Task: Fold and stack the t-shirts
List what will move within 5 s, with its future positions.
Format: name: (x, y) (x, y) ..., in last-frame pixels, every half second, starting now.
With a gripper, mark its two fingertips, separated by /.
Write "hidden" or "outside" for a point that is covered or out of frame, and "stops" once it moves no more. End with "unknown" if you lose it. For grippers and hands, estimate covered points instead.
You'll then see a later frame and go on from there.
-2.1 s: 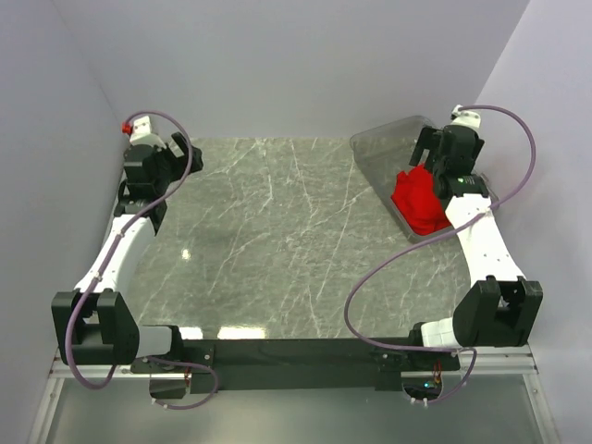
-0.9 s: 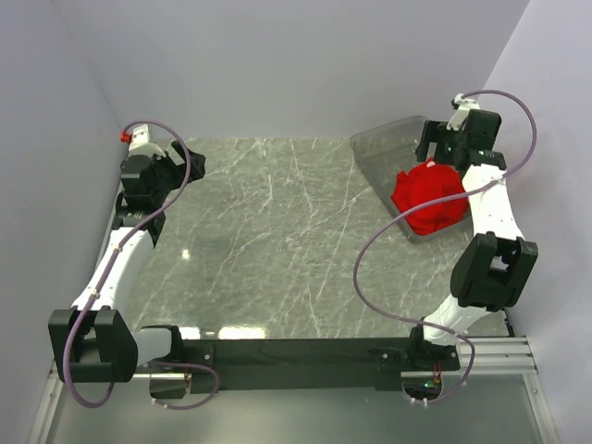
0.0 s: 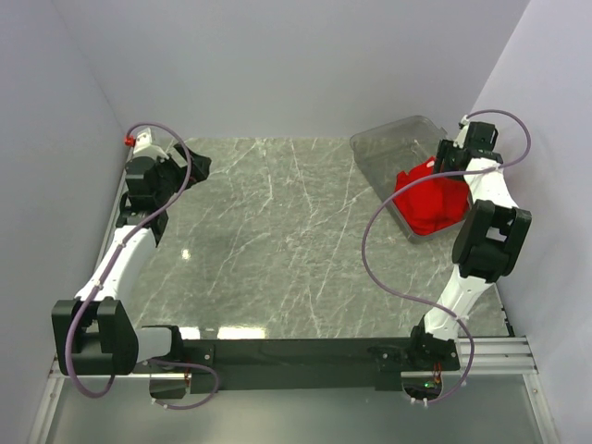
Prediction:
red t-shirt: (429, 198) (429, 197) (428, 196) (414, 175) (347, 114) (287, 187) (285, 243) stops
robot's left gripper: (184, 169)/(208, 159) (189, 170)/(213, 160) (196, 169)/(218, 161) (200, 169)/(221, 162) (187, 165)/(211, 158) (154, 171)/(184, 161) (186, 181)/(211, 174) (236, 200)/(258, 193) (249, 203)/(273, 198) (242, 206)/(260, 202) (258, 210)/(258, 210)
robot's right gripper: (434, 174)/(452, 178) (432, 188)/(442, 191) (427, 182)/(427, 182) (413, 123)/(413, 123) (366, 26)/(366, 26) (279, 123)/(293, 108) (302, 178)/(317, 159) (319, 220)/(328, 202) (320, 221)/(329, 203) (320, 225)/(328, 208) (321, 228)/(329, 210)

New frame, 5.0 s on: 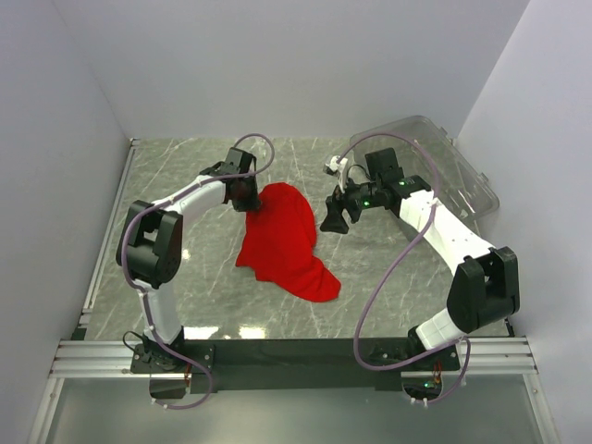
red t-shirt: (285, 243) (249, 214) (220, 190) (224, 190) (227, 192) (223, 199) (223, 199) (236, 165) (235, 160) (244, 181) (253, 201)
robot's left gripper: (258, 210)/(258, 210) (234, 162)/(234, 162) (228, 133)/(228, 133) (218, 136)/(218, 136) (206, 138)/(206, 138) (197, 146)/(197, 146) (182, 161)/(182, 161) (178, 133)/(178, 133) (186, 131)/(186, 131) (184, 171)/(184, 171) (219, 181)/(219, 181)
robot's right gripper: (321, 228)/(329, 210) (317, 246)/(319, 225) (272, 254)/(274, 229) (259, 246)/(266, 224) (249, 243)/(255, 222) (261, 242)/(265, 231) (271, 222)/(271, 222) (314, 74)/(314, 74) (322, 152)/(322, 152) (333, 173)/(333, 173) (333, 194)/(333, 194)

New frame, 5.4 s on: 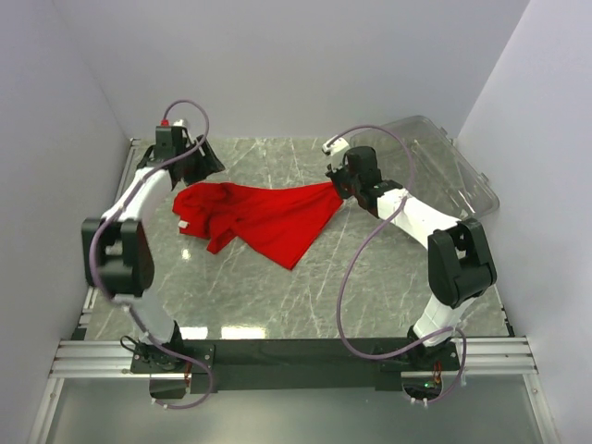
red t-shirt: (259, 216) (259, 216) (260, 217) (261, 215) (261, 204) (252, 215) (257, 237) (259, 244) (261, 251) (263, 255) (264, 250)
robot's left gripper: (207, 177)/(224, 168) (214, 235)/(234, 228) (210, 244)/(221, 242) (211, 198)/(211, 198) (166, 189)/(166, 189) (187, 195)/(187, 195) (216, 241)/(216, 241) (208, 250)/(225, 255) (197, 260)/(222, 249) (193, 270)/(214, 253) (193, 270)/(213, 252)
robot's right gripper: (336, 183)/(336, 183) (332, 182)/(332, 182) (332, 181)/(332, 181) (332, 181)/(332, 181) (337, 147)/(337, 147) (343, 167)/(343, 167) (345, 246)/(345, 246) (345, 255)/(343, 235) (319, 215)/(326, 207) (313, 225)/(322, 219) (315, 221)/(315, 221)

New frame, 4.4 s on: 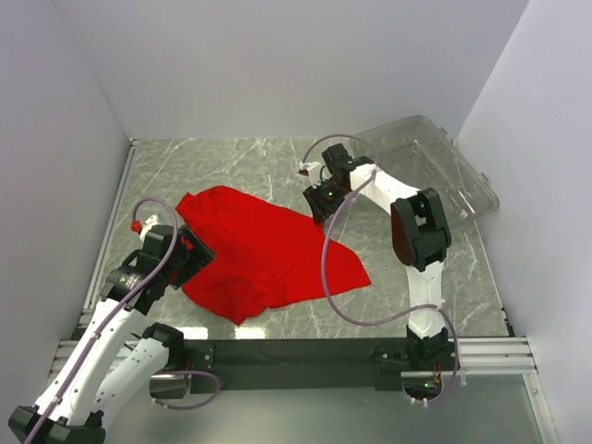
red t-shirt: (263, 255) (263, 255) (268, 229) (270, 228) (270, 228) (269, 229) (264, 230) stops
robot's left gripper: (193, 270)/(214, 253) (193, 270)/(214, 252) (193, 271)/(213, 252) (197, 273)/(215, 254) (202, 285)/(216, 269) (211, 294)/(213, 292) (176, 279)/(176, 279) (172, 273)/(181, 259) (203, 292)/(213, 279) (207, 289)/(215, 282) (214, 284)/(214, 284)
robot's right gripper: (315, 224)/(323, 217) (315, 225)/(315, 225) (327, 161)/(327, 161) (332, 186)/(344, 175) (342, 217)/(346, 202) (343, 224)/(348, 211) (345, 223)/(350, 210) (347, 230)/(350, 217) (348, 234)/(351, 221) stops

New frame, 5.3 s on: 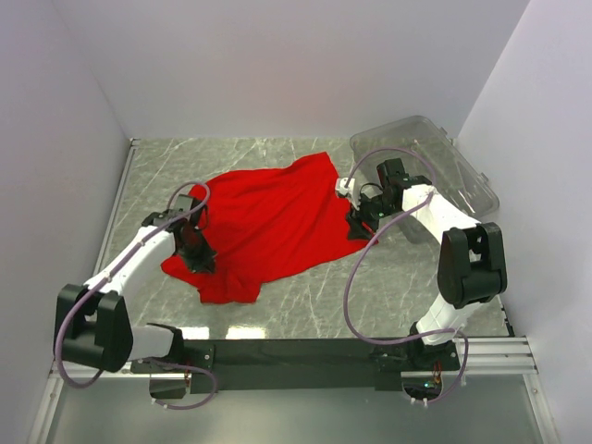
robot's left gripper: (214, 271)/(214, 271) (215, 285)/(222, 280) (222, 277)/(232, 272) (227, 283)/(236, 279) (236, 283)/(236, 283) (246, 304)/(246, 304) (238, 319)/(258, 308) (217, 318)/(230, 302) (193, 306)/(201, 291) (190, 313)/(196, 300) (193, 306)/(196, 301)

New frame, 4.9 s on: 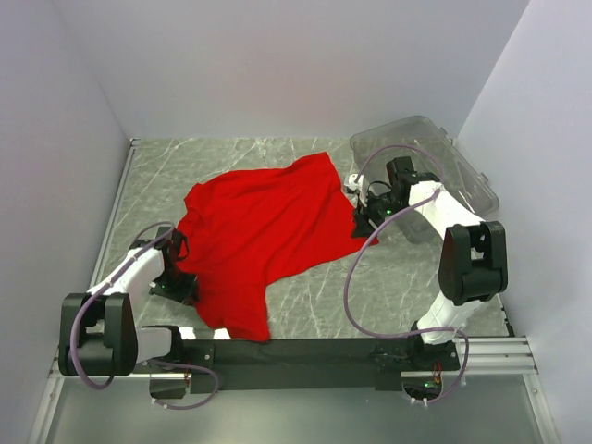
robot's left gripper: (194, 306)/(196, 301) (188, 307)/(199, 288) (183, 291)/(197, 270) (157, 256)/(172, 229) (149, 265)/(165, 238) (147, 274)/(163, 247) (148, 279)/(164, 252) (150, 282)/(165, 255) (161, 285)/(175, 258) (192, 299)/(204, 279) (193, 295)/(204, 279)
robot's right gripper: (351, 236)/(354, 223) (352, 235)/(354, 222) (338, 261)/(334, 246) (296, 304)/(282, 290) (268, 346)/(253, 333) (262, 342)/(252, 328) (261, 332)/(261, 331) (237, 274)/(237, 274) (230, 248)/(230, 238) (289, 232)/(289, 222) (317, 228)/(319, 218)

